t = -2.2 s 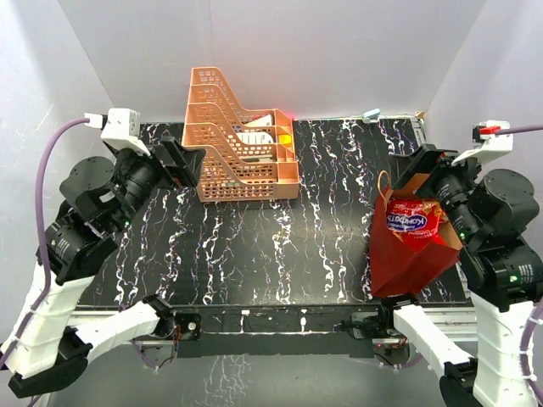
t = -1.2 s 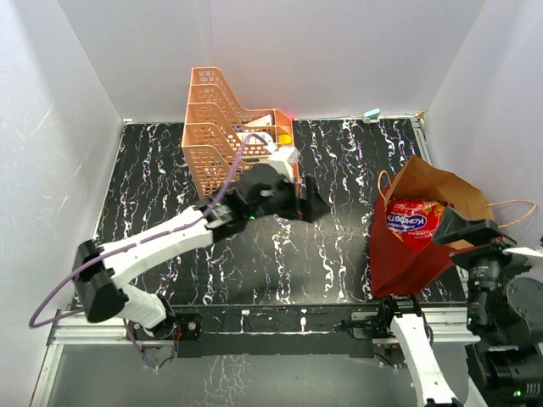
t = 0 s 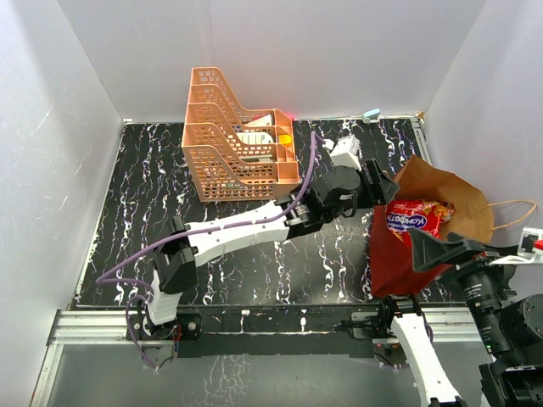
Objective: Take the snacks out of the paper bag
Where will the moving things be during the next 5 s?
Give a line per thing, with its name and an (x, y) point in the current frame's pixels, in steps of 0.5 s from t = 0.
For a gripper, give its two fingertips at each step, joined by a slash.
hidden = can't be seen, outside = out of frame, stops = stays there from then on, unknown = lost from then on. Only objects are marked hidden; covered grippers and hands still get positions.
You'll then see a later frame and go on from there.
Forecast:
red paper bag: (423, 225) (421, 224) (401, 222) (341, 220) (313, 221) (313, 221) (317, 219) (342, 215) (353, 221) (353, 229) (353, 230)
red cookie packet: (415, 223) (411, 221) (390, 217) (331, 216) (304, 218) (304, 218) (308, 216) (339, 205) (340, 221) (328, 244) (329, 246)
left gripper: (387, 175)/(397, 190) (367, 177)/(369, 186) (339, 182)/(340, 187) (286, 193)/(285, 199) (250, 205)/(248, 212) (245, 210)/(241, 218) (251, 207)/(248, 215) (274, 210)/(271, 216) (293, 212)/(299, 229) (308, 213)/(324, 246) (318, 230)/(326, 260)
right gripper: (411, 229)/(415, 271) (405, 227)/(409, 265) (399, 225)/(405, 262) (392, 216)/(398, 248) (374, 192)/(380, 216) (367, 175)/(371, 190) (378, 164)/(379, 175) (389, 146)/(388, 155) (377, 151)/(377, 157) (360, 162)/(362, 167) (357, 165)/(358, 170)

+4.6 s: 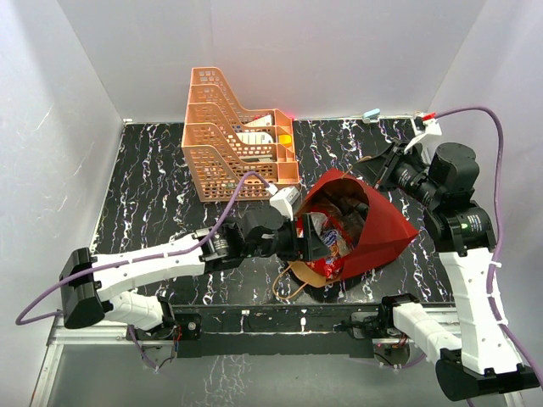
red cookie packet: (329, 245) (329, 246) (331, 247) (331, 249) (335, 250) (333, 242) (287, 211) (236, 225) (198, 228) (202, 231) (215, 238)
left gripper: (314, 218)/(328, 254) (319, 234)/(325, 262) (335, 240)/(335, 264) (344, 241)/(343, 263) (344, 242)/(342, 256) (322, 234)/(319, 242) (267, 208)/(265, 217) (241, 224)/(238, 232) (219, 235)/(216, 242) (229, 237)/(225, 243) (230, 252)/(224, 260)
right gripper: (357, 163)/(359, 168) (357, 165)/(358, 170) (354, 169)/(356, 174) (356, 172)/(357, 177) (357, 182)/(359, 187) (360, 187)/(362, 192) (365, 183)/(366, 188) (365, 181)/(367, 187) (364, 181)/(366, 186) (361, 182)/(363, 187) (359, 188)/(361, 193)

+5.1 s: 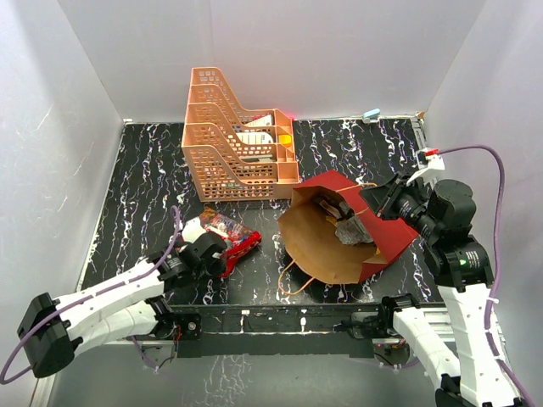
red paper bag: (344, 230) (344, 229) (343, 229) (343, 227) (343, 227) (343, 228) (342, 230) (341, 233) (341, 239) (344, 245) (347, 245)
red cookie packet: (219, 240) (220, 245) (221, 248) (222, 250) (216, 251) (207, 246) (190, 238) (182, 233) stops
left gripper: (228, 258)/(221, 266) (219, 222)/(229, 254) (243, 214)/(252, 249) (245, 230)/(254, 262) (266, 219)/(276, 252) (262, 221)/(269, 253) (255, 211)/(273, 239) (304, 240)/(320, 269) (322, 242)/(345, 269) (321, 237)/(354, 264) (327, 229)/(357, 250)
right gripper: (359, 190)/(361, 195) (360, 190)/(361, 195) (360, 190)/(362, 195) (361, 192)/(362, 197) (361, 192)/(362, 197) (360, 195)/(362, 200) (356, 202)/(357, 207) (348, 214)/(349, 220) (349, 217)/(350, 222) (352, 208)/(354, 213) (352, 206)/(354, 211)

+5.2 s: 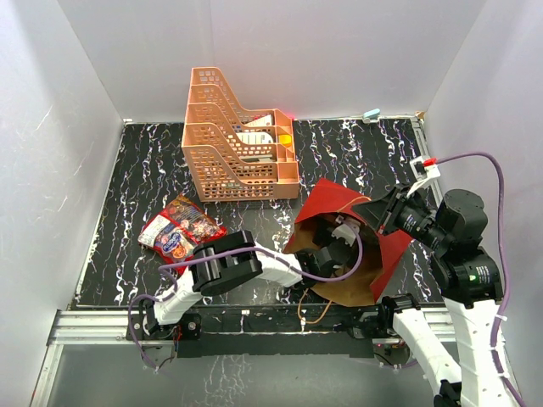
small silver packet: (358, 237) (358, 237) (359, 239) (347, 246) (320, 245) (247, 225) (249, 220) (254, 220) (250, 225) stops
left gripper: (330, 225)/(359, 242) (340, 226)/(358, 238) (346, 233)/(352, 239) (329, 244)/(331, 249) (299, 250)/(300, 255) (236, 240)/(238, 245) (244, 233)/(246, 238) (251, 230)/(252, 236) (234, 211)/(251, 230) (256, 222)/(277, 250) (309, 246)/(326, 272)
right gripper: (352, 205)/(354, 210) (353, 203)/(355, 209) (355, 203)/(357, 208) (363, 200)/(364, 205) (369, 198)/(371, 203) stops

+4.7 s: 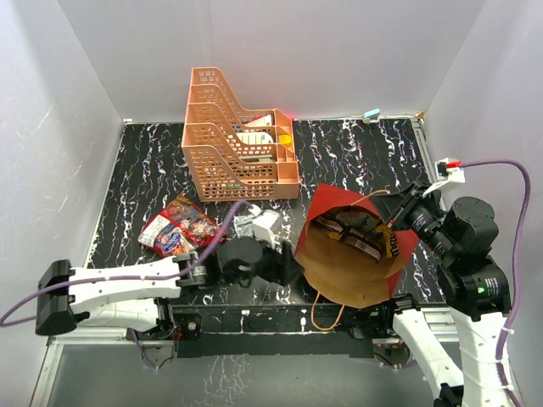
red paper bag: (355, 245) (355, 246) (353, 243) (345, 240) (347, 244) (352, 244) (359, 240) (356, 242) stops
left gripper: (288, 243)/(303, 272) (329, 248)/(346, 271) (342, 240)/(363, 257) (341, 231)/(364, 245) (338, 231)/(359, 245) (345, 231)/(364, 244) (349, 226)/(368, 240) (350, 224)/(368, 238) stops
right gripper: (369, 196)/(371, 201) (365, 195)/(367, 200) (361, 188)/(363, 193) stops

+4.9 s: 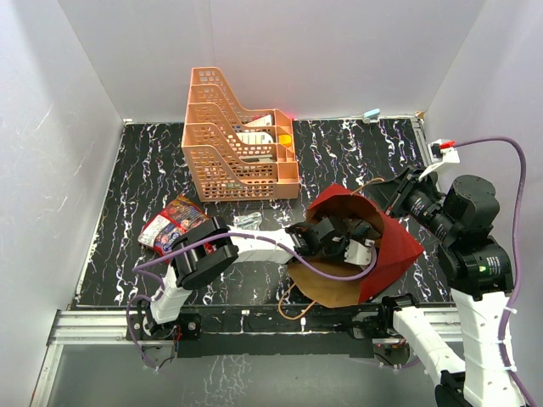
red paper bag: (354, 245) (354, 245) (354, 245) (354, 243) (356, 240) (357, 239) (357, 237) (359, 233) stops
brown and white snack bar: hidden hidden hidden hidden hidden (350, 246) (345, 251) (328, 237) (303, 211) (266, 189) (246, 206)
left gripper: (350, 222)/(367, 236) (351, 222)/(367, 236) (355, 223)/(368, 235) (355, 227)/(365, 237) (359, 230)/(363, 237) (351, 236)/(354, 242) (341, 244)/(344, 251) (323, 232)/(324, 239) (293, 202)/(292, 208) (257, 181)/(255, 186) (241, 198)/(238, 203)
right gripper: (364, 185)/(366, 190) (364, 185)/(366, 190) (364, 185)/(366, 190) (364, 185)/(366, 190) (365, 186)/(366, 191) (378, 197)/(380, 202) (380, 206)/(381, 211) (371, 212)/(373, 217) (371, 214)/(373, 219) (369, 216)/(370, 221) (374, 216)/(375, 221)

